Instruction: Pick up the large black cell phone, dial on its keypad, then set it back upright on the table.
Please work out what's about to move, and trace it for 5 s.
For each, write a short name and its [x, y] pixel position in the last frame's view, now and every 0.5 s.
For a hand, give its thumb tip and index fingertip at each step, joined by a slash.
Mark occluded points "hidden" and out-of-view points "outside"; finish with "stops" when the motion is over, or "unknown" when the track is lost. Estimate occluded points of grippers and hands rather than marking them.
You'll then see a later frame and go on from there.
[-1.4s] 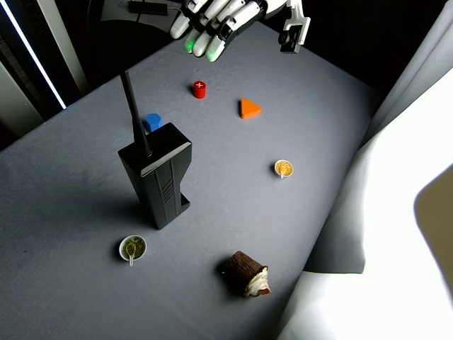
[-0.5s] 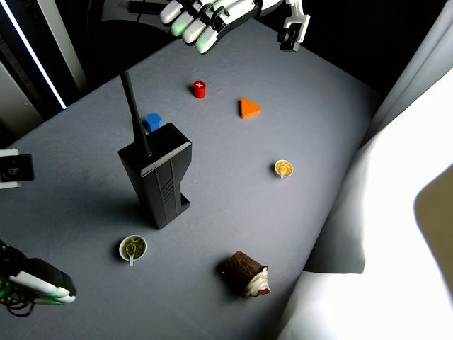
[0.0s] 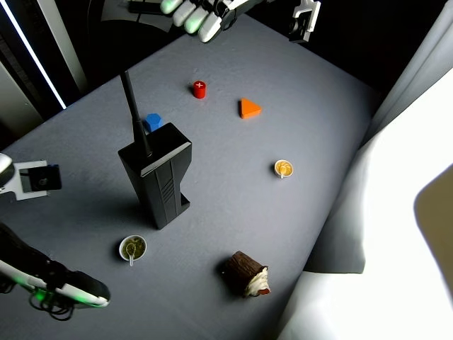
large black cell phone: [157, 171] [157, 171] [158, 171] [158, 172] [161, 174] [159, 173] [153, 167] [148, 153] [129, 117] [117, 106] [112, 91]
left robot hand: [12, 165]/[107, 295] [55, 153]/[132, 279] [99, 142]/[158, 263] [136, 133]/[180, 247] [147, 134]/[191, 230] [150, 133]/[196, 192] [147, 130]/[186, 153] [137, 116]/[182, 131] [106, 74]/[162, 78] [88, 60]/[147, 54] [83, 45]/[142, 37]
right robot hand: [184, 0]/[163, 11] [184, 0]/[163, 9] [184, 0]/[162, 8] [184, 0]/[162, 7] [184, 0]/[162, 8] [184, 0]/[161, 7] [184, 0]/[160, 8] [186, 2]/[159, 12] [195, 14]/[163, 25] [207, 34]/[165, 59] [209, 46]/[164, 80]

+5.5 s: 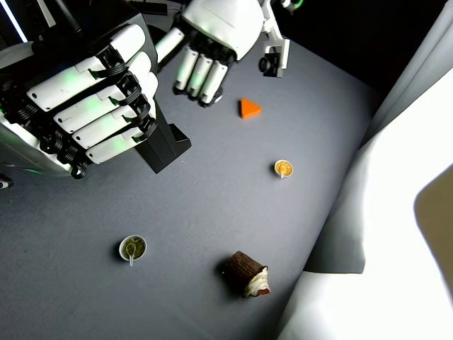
large black cell phone: [113, 84] [113, 83] [112, 82] [108, 82] [110, 120] [112, 145] [115, 157] [119, 164] [120, 168] [119, 172] [120, 174]
left robot hand: [84, 38]/[142, 28] [82, 37]/[140, 25] [81, 35]/[140, 24] [78, 35]/[137, 23] [84, 73]/[144, 76] [91, 103]/[147, 117] [96, 117]/[149, 137] [102, 125]/[152, 146] [105, 131]/[152, 152] [107, 136]/[151, 156] [108, 138]/[151, 159]
right robot hand: [195, 55]/[142, 75] [207, 63]/[161, 94] [220, 72]/[180, 108] [207, 65]/[162, 98] [195, 40]/[149, 52] [187, 30]/[180, 63] [190, 29]/[208, 106] [198, 35]/[214, 120] [199, 35]/[212, 120] [196, 33]/[209, 118] [191, 31]/[206, 117]

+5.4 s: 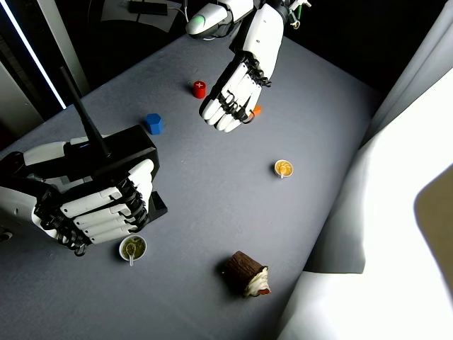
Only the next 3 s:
left robot hand: [109, 140]/[151, 161] [108, 140]/[150, 163] [108, 140]/[149, 163] [108, 140]/[144, 164] [110, 138]/[153, 189] [80, 115]/[148, 216] [24, 114]/[116, 252]

